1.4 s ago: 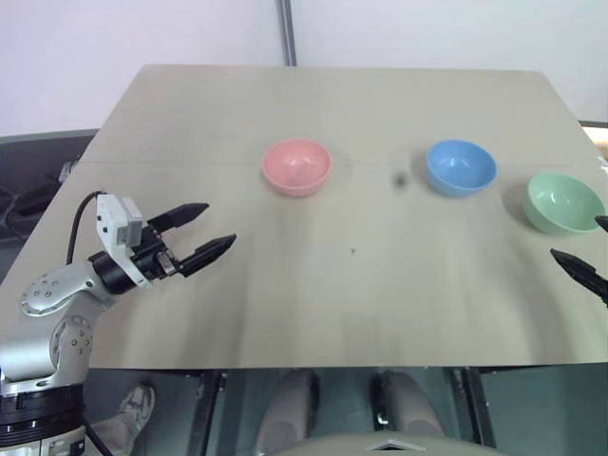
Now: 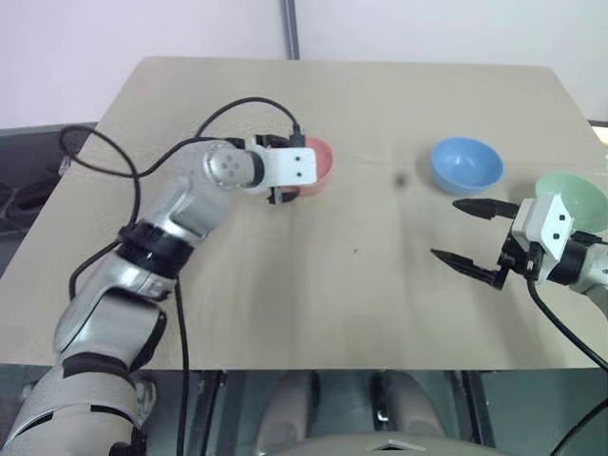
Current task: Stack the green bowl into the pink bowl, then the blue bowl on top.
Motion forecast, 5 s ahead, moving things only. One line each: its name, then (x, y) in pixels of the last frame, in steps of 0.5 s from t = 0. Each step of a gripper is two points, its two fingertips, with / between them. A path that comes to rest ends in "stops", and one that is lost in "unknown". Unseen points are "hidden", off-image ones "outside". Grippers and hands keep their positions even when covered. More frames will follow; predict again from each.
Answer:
pink bowl: (297, 167) (322, 166) (348, 217) (355, 233) (355, 234) (355, 234) (355, 234) (355, 234) (355, 234) (355, 234) hidden
green bowl: (564, 203) (564, 203) (564, 203) (564, 203) (564, 203) (571, 192) (409, 189) (381, 224) (359, 230) stops
blue bowl: (461, 166) (461, 166) (461, 166) (461, 166) (461, 166) (461, 166) (461, 166) (461, 166) (455, 160) (460, 141) (418, 183)
left gripper: (298, 157)/(300, 193) (314, 173)/(311, 187) (331, 219)/(325, 231) (324, 206)/(320, 249) (303, 209)/(317, 253) (294, 204)/(313, 243) (264, 213)/(283, 244) (262, 217)/(281, 248) (258, 222)/(272, 265) (251, 222)/(262, 270) (251, 220)/(266, 264)
right gripper: (452, 203)/(430, 250) (465, 194)/(436, 239) (475, 207)/(442, 249) (508, 202)/(469, 238) (545, 197)/(514, 214) (545, 203)/(530, 211) (412, 209)/(389, 223) (420, 164)/(397, 199) (448, 179)/(429, 196) (454, 166)/(438, 177) (448, 186)/(424, 211)

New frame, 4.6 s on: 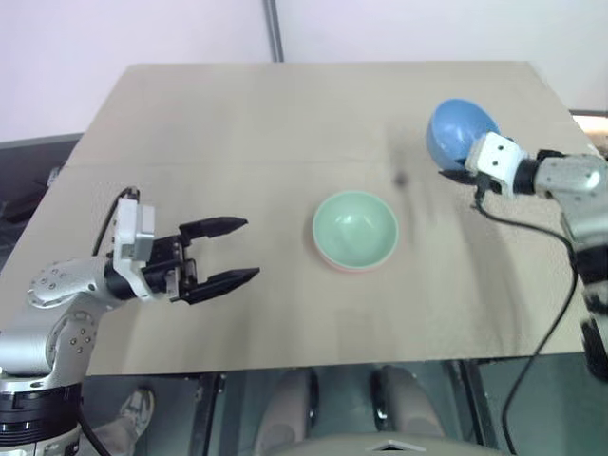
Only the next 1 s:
blue bowl: (462, 137) (408, 192) (358, 238)
left gripper: (249, 221)/(260, 270) (253, 220)/(268, 263) (258, 220)/(275, 258)
right gripper: (454, 162)/(438, 172) (447, 188)/(422, 216) (443, 198)/(414, 242)

